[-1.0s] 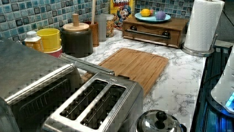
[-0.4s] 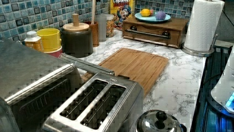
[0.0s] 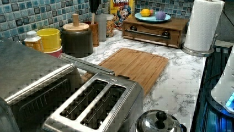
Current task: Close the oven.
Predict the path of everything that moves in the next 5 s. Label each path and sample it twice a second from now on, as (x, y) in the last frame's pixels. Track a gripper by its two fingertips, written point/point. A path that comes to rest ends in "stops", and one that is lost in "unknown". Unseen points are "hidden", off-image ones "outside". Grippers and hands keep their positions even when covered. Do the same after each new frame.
toaster oven door: (83, 71) (83, 71) (83, 71) (83, 71) (83, 71) (83, 71) (83, 71) (82, 70) (81, 68) (78, 64) (71, 62)
black robot gripper: (93, 13)/(95, 12) (102, 38)/(104, 36) (109, 49)/(111, 47) (109, 61)/(111, 59) (98, 67)/(101, 66) (95, 68)/(97, 66) (92, 67)/(95, 66) (91, 65)/(94, 63) (89, 60)/(91, 58) (81, 52)/(84, 50) (67, 48)/(69, 47)

